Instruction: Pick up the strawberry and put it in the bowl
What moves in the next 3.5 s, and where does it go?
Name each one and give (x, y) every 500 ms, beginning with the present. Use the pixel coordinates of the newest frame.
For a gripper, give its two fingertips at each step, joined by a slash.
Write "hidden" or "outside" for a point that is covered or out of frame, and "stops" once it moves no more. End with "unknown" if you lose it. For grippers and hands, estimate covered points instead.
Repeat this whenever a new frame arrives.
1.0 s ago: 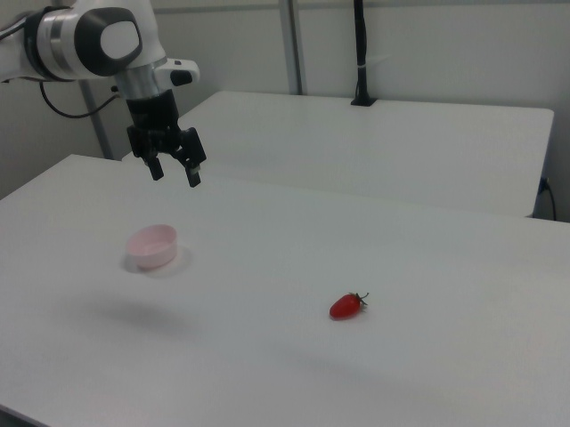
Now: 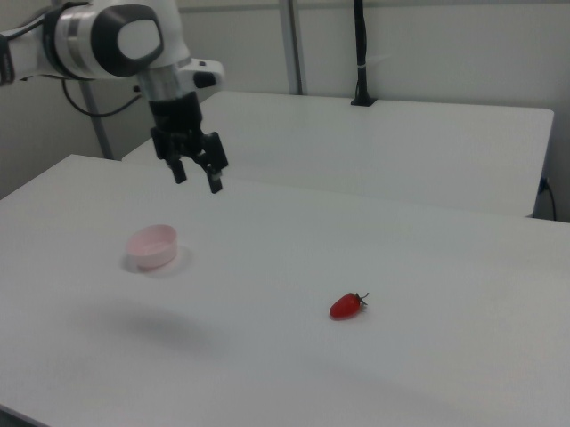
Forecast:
red strawberry: (346, 306) (346, 306) (343, 303) (337, 296) (330, 289) (226, 244) (175, 236) (152, 247)
gripper: (218, 191)/(185, 183) (314, 249)/(284, 232) (358, 291)/(333, 270) (356, 308)/(340, 294) (348, 297)/(336, 287) (246, 237)/(235, 230) (164, 232)/(154, 226) (155, 222)/(133, 213)

